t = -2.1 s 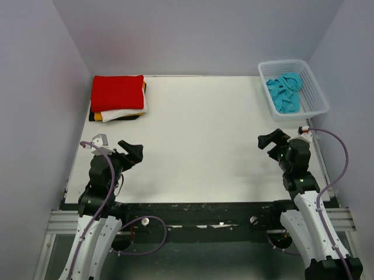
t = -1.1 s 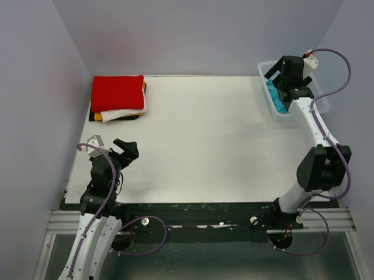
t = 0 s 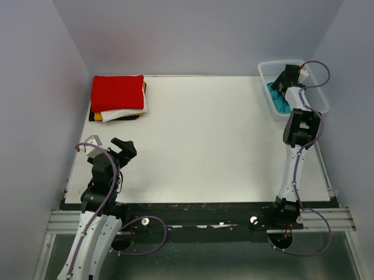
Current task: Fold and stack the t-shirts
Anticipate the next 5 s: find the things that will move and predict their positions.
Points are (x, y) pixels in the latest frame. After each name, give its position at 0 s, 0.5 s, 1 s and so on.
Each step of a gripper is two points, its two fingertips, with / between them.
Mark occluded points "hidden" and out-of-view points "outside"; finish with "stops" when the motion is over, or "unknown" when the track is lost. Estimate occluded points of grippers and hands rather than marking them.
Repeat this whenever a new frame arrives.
teal t-shirt: (285, 93) (283, 91) (247, 66) (201, 126) (193, 160) (195, 163) (195, 163) (194, 164) (193, 164) (190, 154) (179, 130)
robot's left gripper: (114, 153)/(130, 141) (114, 153)/(131, 141) (121, 150)/(137, 140) (125, 151)/(141, 142) (144, 158)/(159, 150) (168, 180)/(181, 177) (176, 178)/(176, 178) (173, 177)/(173, 177) (170, 177)/(171, 177) (163, 154)/(163, 154) (135, 96)/(136, 96)
robot's right gripper: (276, 89)/(289, 99) (278, 84)/(278, 84) (258, 46)/(259, 47) (199, 99)/(200, 98) (226, 124)/(244, 128) (222, 136)/(240, 140) (198, 132)/(215, 131) (199, 129)/(210, 127) (207, 135)/(209, 135) (215, 111)/(215, 111) (242, 57)/(242, 57)

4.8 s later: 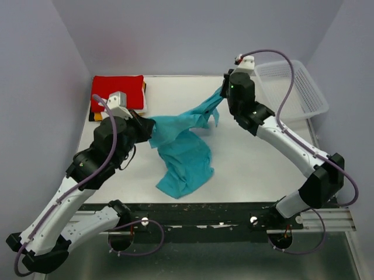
teal t-shirt: (184, 146) (173, 111) (180, 83) (193, 100) (203, 135) (205, 145) (205, 145) (208, 145) (212, 142) (220, 140) (220, 141)
robot's left gripper: (152, 120)/(153, 120) (119, 77)/(120, 76) (145, 33)/(146, 33) (145, 43)/(146, 43) (167, 174)/(169, 173) (169, 157)/(188, 155) (181, 127)/(199, 125) (171, 137)/(189, 134) (179, 152)/(195, 148) (189, 168)/(207, 166) (159, 141)/(174, 131)
robot's right gripper: (226, 80)/(226, 80) (259, 40)/(259, 40) (247, 33)/(247, 33) (269, 37)/(269, 37) (252, 133)/(253, 133) (247, 139)/(267, 146) (221, 148)/(238, 153) (224, 142)/(241, 148) (228, 123)/(245, 130) (225, 108)/(242, 112) (193, 131)/(210, 128)

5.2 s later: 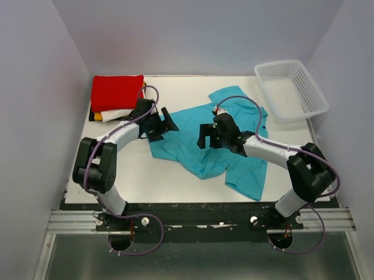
robot's left gripper: (164, 137)/(177, 129) (164, 147)/(175, 140) (169, 146)/(172, 144) (168, 144)/(172, 142) (166, 145)/(171, 144) (163, 144)/(168, 143) (163, 146)/(168, 145) (163, 147)/(167, 146) (164, 148)/(166, 147) (166, 148)/(166, 148) (167, 159)/(168, 159)
robot's right gripper: (198, 143)/(215, 141) (209, 143)/(227, 143) (211, 142)/(230, 142) (213, 142)/(232, 143) (214, 144)/(233, 144) (214, 145)/(233, 145) (214, 145)/(233, 145) (214, 145)/(233, 146) (214, 146)/(233, 146) (215, 147)/(235, 147) (218, 145)/(238, 147)

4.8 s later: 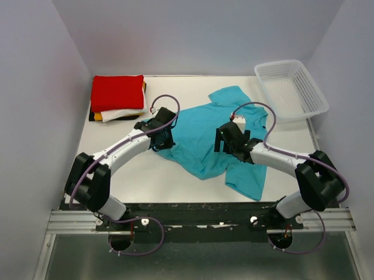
teal t-shirt: (219, 142) (213, 144) (210, 145) (210, 145) (212, 146) (213, 148) (213, 148) (214, 148) stops
robot's left gripper: (169, 147)/(170, 147) (157, 182)/(157, 182) (152, 199)/(159, 196) (164, 171)/(183, 166) (169, 162)/(185, 155) (161, 163)/(178, 155) (167, 138)/(185, 132) (175, 133)/(192, 126) (180, 130)/(197, 124) (159, 146)/(177, 139) (142, 187)/(158, 178)
robot's right gripper: (218, 145)/(237, 147) (219, 147)/(239, 148) (221, 148)/(241, 150) (222, 158)/(240, 163) (233, 175)/(250, 186) (238, 169)/(254, 180) (220, 123)/(238, 131) (224, 128)/(240, 137) (230, 129)/(246, 138) (236, 128)/(252, 137) (240, 132)/(256, 142)

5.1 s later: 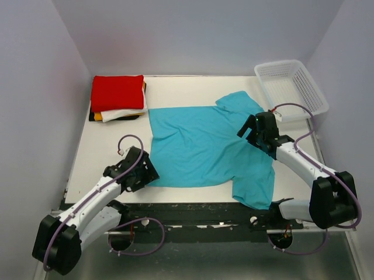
teal t-shirt: (217, 148) (217, 147) (217, 147) (217, 146) (217, 146) (216, 144) (214, 140) (213, 134) stops
robot's left gripper: (144, 185)/(158, 177) (154, 181)/(154, 181) (151, 173)/(151, 173) (147, 171)/(147, 170) (145, 170)/(146, 170) (145, 168)/(145, 168) (146, 164)/(147, 164) (146, 153)/(146, 153) (139, 147)/(154, 134) (157, 150)/(173, 141) (161, 156)/(178, 148)
robot's right gripper: (240, 132)/(256, 142) (241, 136)/(258, 146) (234, 174)/(252, 179) (245, 187)/(259, 193) (241, 197)/(248, 200) (245, 187)/(245, 187) (248, 163)/(249, 164) (247, 140)/(247, 140) (229, 120)/(246, 117) (226, 129)/(244, 133) (223, 133)/(241, 138)

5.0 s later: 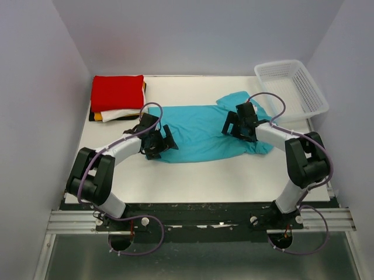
robot's left gripper: (161, 156)/(178, 148) (160, 157)/(176, 148) (158, 157)/(175, 149) (158, 157)/(174, 149) (157, 157)/(174, 148) (157, 157)/(174, 149) (156, 160)/(172, 152) stops
robot's right gripper: (224, 131)/(241, 137) (231, 91)/(247, 99) (245, 128)/(261, 136) (255, 144)/(259, 146) (266, 134)/(267, 134) (278, 124)/(284, 122) (274, 119)/(295, 127) (266, 142)/(280, 150) (269, 145)/(278, 149) (262, 142)/(274, 145) (277, 142)/(285, 145)

